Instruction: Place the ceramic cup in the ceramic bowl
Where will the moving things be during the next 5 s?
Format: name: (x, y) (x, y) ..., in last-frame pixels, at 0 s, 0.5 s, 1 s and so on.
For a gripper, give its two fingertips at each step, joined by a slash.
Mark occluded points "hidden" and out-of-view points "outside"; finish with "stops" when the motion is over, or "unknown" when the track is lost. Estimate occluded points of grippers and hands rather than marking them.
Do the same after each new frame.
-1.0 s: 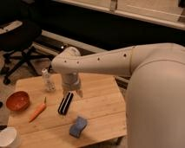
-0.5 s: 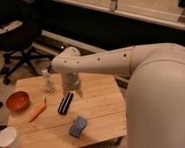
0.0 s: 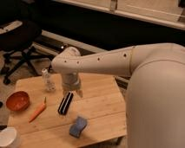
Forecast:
white ceramic cup: (10, 138) (10, 138) (10, 138) (10, 138) (10, 138) (10, 138) (10, 138) (10, 138) (10, 138) (5, 119) (8, 100)
robot's right gripper: (64, 96)/(82, 94) (64, 96)/(82, 94) (64, 97)/(82, 95) (53, 98)/(72, 94) (27, 112)/(48, 101) (13, 121)/(34, 106) (7, 130)/(27, 113) (5, 137)/(24, 120) (8, 137)/(19, 126) (8, 116)/(9, 115) (12, 96)/(14, 96)

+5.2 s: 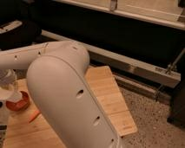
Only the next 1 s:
robot's right gripper: (14, 90)/(15, 89) (8, 88)/(9, 87) (10, 92)/(15, 90)

